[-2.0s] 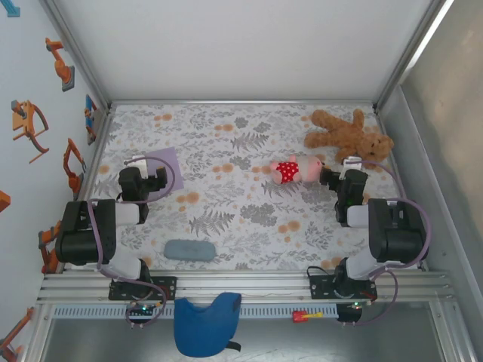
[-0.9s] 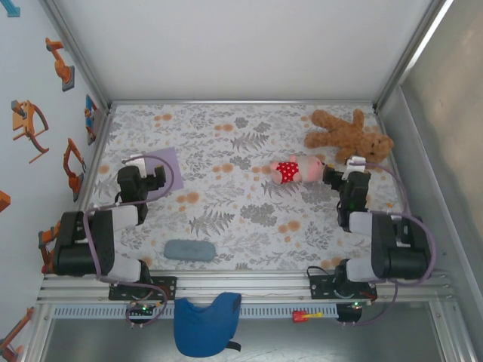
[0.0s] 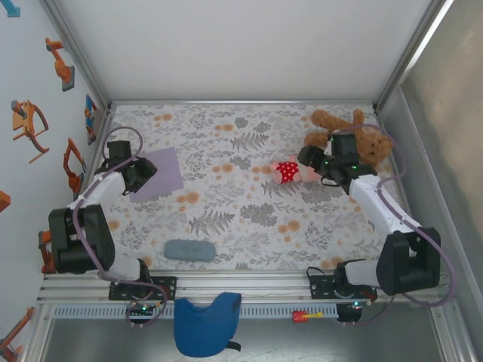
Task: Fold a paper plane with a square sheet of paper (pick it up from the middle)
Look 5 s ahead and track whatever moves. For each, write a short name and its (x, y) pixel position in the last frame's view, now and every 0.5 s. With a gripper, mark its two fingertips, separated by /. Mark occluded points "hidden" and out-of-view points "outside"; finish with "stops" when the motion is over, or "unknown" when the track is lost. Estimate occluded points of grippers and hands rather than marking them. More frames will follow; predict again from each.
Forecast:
purple sheet of paper: (153, 174) (153, 174) (176, 178) (218, 199) (219, 200) (220, 200) (220, 199) (221, 197) (221, 195) (219, 195) (216, 195)
robot's left gripper: (141, 180)/(152, 170) (149, 174)/(153, 171) (173, 180)/(175, 179) (214, 200)/(216, 198) (201, 188)/(204, 186) (203, 197)/(205, 196) (205, 199)/(207, 198) (210, 199)/(211, 198) (212, 197)/(215, 193) (210, 196)/(220, 185) (210, 197)/(219, 188)
robot's right gripper: (302, 155)/(317, 164) (268, 155)/(280, 161) (268, 155)/(280, 161) (263, 169)/(275, 174) (243, 192)/(250, 194) (239, 196)/(245, 198) (238, 195)/(243, 197) (234, 192)/(238, 194) (231, 191)/(236, 193) (231, 191)/(236, 193) (223, 192)/(227, 193)

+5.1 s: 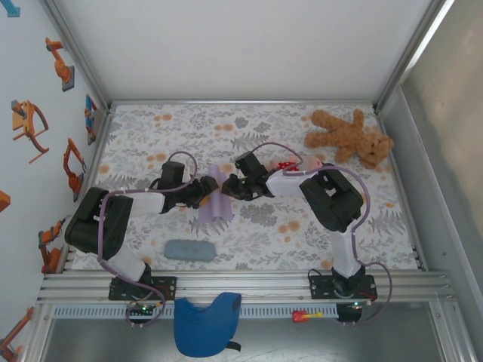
purple sheet of paper: (216, 195) (217, 195) (219, 170) (221, 170) (221, 171) (228, 172) (240, 174) (230, 195) (235, 195) (240, 196) (243, 197)
robot's left gripper: (209, 197)/(219, 188) (211, 195)/(214, 193) (213, 170)/(215, 168) (215, 172)/(217, 170) (214, 171)/(216, 170) (195, 176)/(209, 167) (186, 182)/(202, 173) (195, 198)/(212, 190) (207, 202)/(223, 195) (221, 199)/(234, 195) (227, 198)/(238, 195)
robot's right gripper: (222, 192)/(226, 193) (227, 189)/(231, 190) (233, 162)/(243, 167) (229, 165)/(233, 168) (231, 168)/(232, 168) (243, 164)/(243, 164) (231, 163)/(231, 163) (228, 185)/(228, 185) (235, 191)/(235, 191) (246, 194)/(246, 194) (249, 195)/(250, 195)

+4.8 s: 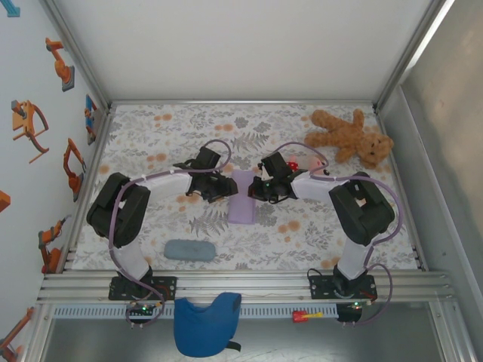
robot's right gripper: (249, 194)/(249, 194) (250, 195)/(250, 195) (257, 187)/(260, 188) (263, 189)/(266, 190) (262, 188)/(266, 189) (261, 190)/(263, 190) (258, 190)/(260, 191) (253, 194)/(253, 194) (254, 190)/(254, 190) (258, 194)/(258, 194) (249, 200)/(249, 200)

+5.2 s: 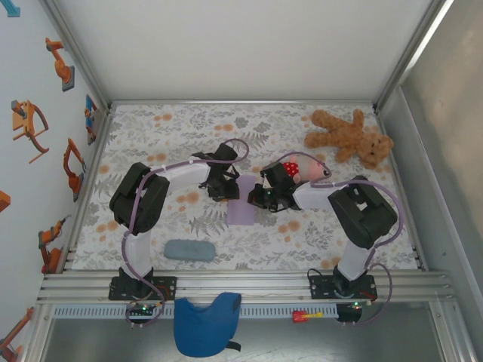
robot's left gripper: (229, 201)/(236, 200) (229, 199)/(237, 199) (232, 184)/(239, 184) (238, 198)/(242, 197) (234, 200)/(237, 199) (220, 197)/(222, 196) (237, 197)/(240, 196) (223, 207)/(225, 206) (234, 204)/(236, 203) (225, 219)/(227, 218) (222, 206)/(224, 205)

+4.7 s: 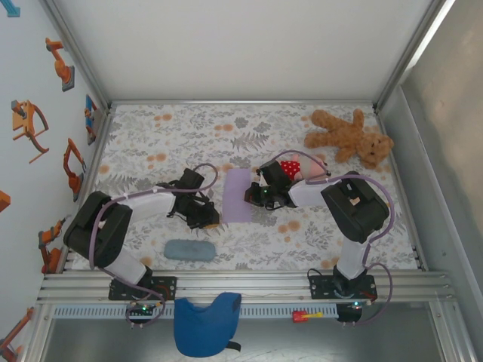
purple sheet of paper: (238, 195) (237, 196) (237, 196) (237, 196) (237, 197) (237, 196) (241, 198) (241, 198) (241, 198) (235, 196) (221, 204)
robot's left gripper: (217, 225)/(219, 224) (232, 193)/(234, 192) (229, 192)/(231, 191) (226, 181)/(228, 180) (231, 184)/(232, 183) (228, 175)/(230, 174) (210, 161)/(212, 160) (193, 185)/(203, 180) (176, 202)/(196, 190) (176, 202)/(195, 190) (192, 201)/(206, 193)
robot's right gripper: (246, 201)/(247, 201) (246, 201)/(247, 201) (247, 201)/(247, 201) (247, 201)/(247, 201) (247, 201)/(247, 201) (247, 200)/(247, 200) (248, 200)/(248, 200) (244, 183)/(248, 183) (238, 202)/(247, 203) (227, 200)/(236, 201) (218, 207)/(225, 208)

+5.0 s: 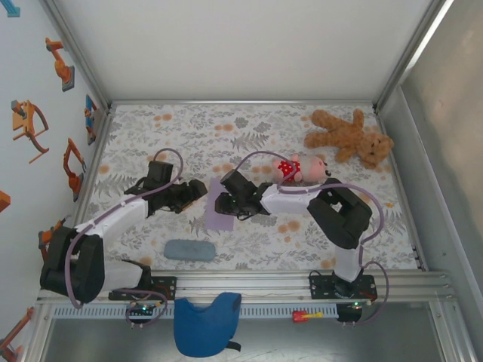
robot's left gripper: (192, 201)/(206, 193) (215, 195)/(222, 191) stops
robot's right gripper: (218, 207)/(225, 208) (240, 201)/(247, 204) (239, 204)/(244, 207) (236, 217)/(241, 220) (233, 221)/(237, 223) (230, 219)/(233, 221) (230, 218)/(232, 220) (232, 221)/(233, 221) (237, 224)/(237, 224) (232, 218)/(232, 218) (223, 213)/(223, 213)

